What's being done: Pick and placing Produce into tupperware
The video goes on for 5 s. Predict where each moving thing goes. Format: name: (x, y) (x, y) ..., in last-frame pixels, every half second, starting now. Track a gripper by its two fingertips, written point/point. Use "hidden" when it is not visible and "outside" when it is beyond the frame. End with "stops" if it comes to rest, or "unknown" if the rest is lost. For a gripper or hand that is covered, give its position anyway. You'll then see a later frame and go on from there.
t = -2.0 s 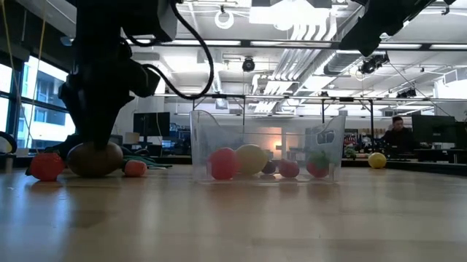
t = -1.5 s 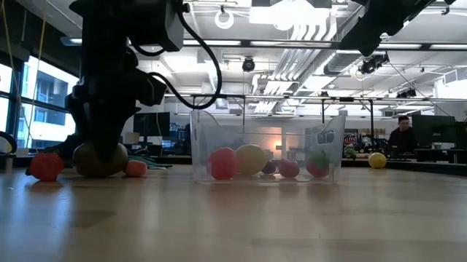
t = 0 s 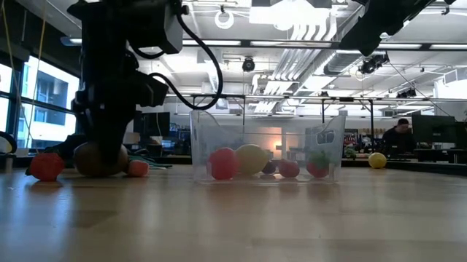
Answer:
brown kiwi: (101, 159) (101, 158) (101, 157) (106, 149) (130, 113) (175, 65) (222, 59) (242, 89) (248, 118) (250, 136) (249, 139)
robot's left gripper: (108, 162)/(118, 166) (106, 165)/(116, 169) (106, 161)/(115, 167) (109, 158)/(119, 163) (128, 121)/(139, 123) (176, 60)/(185, 59) (220, 63)/(228, 64) (244, 90)/(251, 95) (251, 126)/(259, 134) (251, 134)/(259, 142) (251, 135)/(260, 143)

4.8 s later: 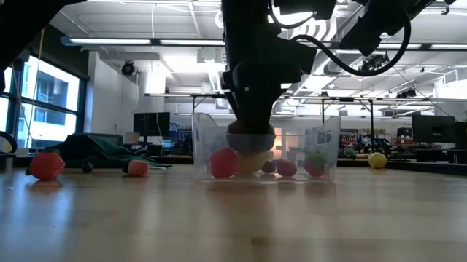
brown kiwi: (250, 136) (247, 144) (246, 152) (269, 159) stops
large red fruit: (223, 163) (213, 163) stops
yellow lemon: (250, 159) (256, 159) (261, 159) (259, 159) (255, 159) stops
robot's left gripper: (251, 136)/(260, 143) (250, 135)/(260, 144) (248, 135)/(258, 144) (248, 108)/(256, 114) (229, 53)/(235, 49) (180, 43)/(185, 40) (118, 85)/(120, 80) (102, 123)/(99, 122) (106, 142)/(100, 144) (96, 157)/(89, 160) (97, 162)/(89, 165)

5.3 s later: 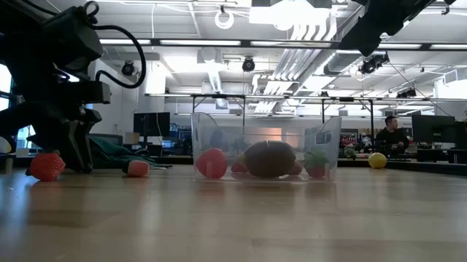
small dark berry: (87, 168) (87, 168) (87, 168) (86, 168) (88, 164) (110, 144) (132, 118) (146, 99) (145, 100) (160, 83) (192, 64)
robot's left gripper: (94, 166)/(88, 169) (99, 170)/(93, 173) (91, 174)/(85, 176) (88, 176)/(85, 177) (92, 174)/(88, 175) (119, 149)/(117, 149) (150, 108)/(149, 107) (153, 102)/(152, 101) (152, 103)/(150, 102) (162, 92)/(161, 90) (205, 67)/(203, 66)

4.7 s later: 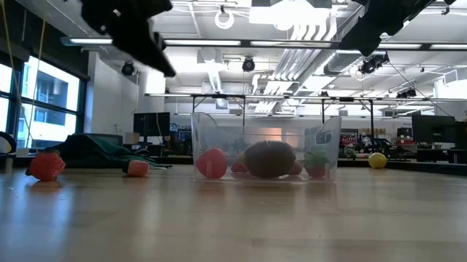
small dark berry: (170, 72) (207, 58) (240, 80) (261, 122) (260, 123) (259, 124) (256, 125) (245, 130) (241, 132) (233, 168) hidden
robot's left gripper: (176, 76)/(174, 75) (211, 63)/(209, 62) (243, 89)/(241, 88) (263, 126)/(261, 126) (263, 125)/(262, 125) (263, 125)/(261, 125) (262, 125)/(261, 125) (252, 131)/(250, 131) (246, 134)/(243, 134) (247, 133)/(242, 135) (225, 96)/(217, 94)

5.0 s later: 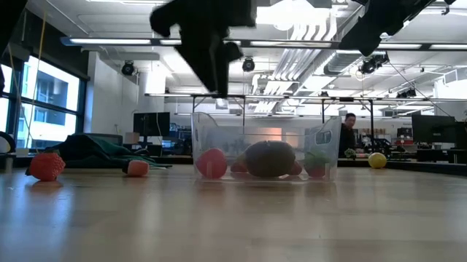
robot's left gripper: (225, 96)/(217, 94) (171, 60)/(168, 58) (134, 117)/(131, 115) (137, 138)/(133, 138) (141, 144)/(135, 145) (141, 152)/(135, 153) (139, 164)/(133, 165) (145, 161)/(140, 164) (146, 169)/(139, 172) (144, 169)/(138, 172) (142, 170)/(138, 172)

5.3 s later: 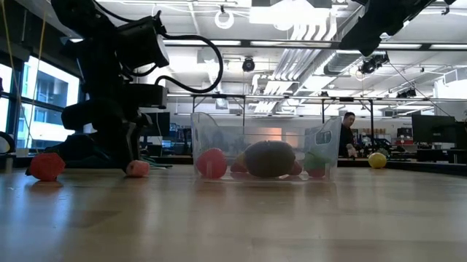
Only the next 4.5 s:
small dark berry: hidden hidden hidden (172, 112) (225, 63) (239, 108) (231, 147) (227, 156) (229, 163) (229, 168)
clear plastic container: (266, 149) (266, 149) (266, 149) (266, 149) (266, 149) (266, 149) (254, 149) (246, 149) stops
large red fruit: (212, 163) (212, 163) (212, 163) (212, 163) (212, 163) (212, 163) (199, 163) (190, 162) stops
yellow lemon: (254, 159) (254, 159) (254, 159) (254, 159) (254, 159) (254, 159) hidden hidden (245, 159) (244, 159)
small red fruit: (293, 168) (293, 168) (293, 168) (293, 168) (293, 168) (293, 168) (284, 168) (278, 168) stops
strawberry with green leaves: (315, 164) (315, 164) (315, 164) (315, 164) (315, 164) (315, 164) (305, 164) (298, 164) stops
robot's left gripper: (142, 170)/(139, 172) (142, 170)/(139, 171) (142, 170)/(139, 172) (171, 122)/(170, 122) (229, 45)/(229, 44) (242, 119)/(239, 119) (234, 145)/(232, 146) (231, 154)/(228, 155) (232, 154)/(228, 155) (226, 110)/(223, 109)

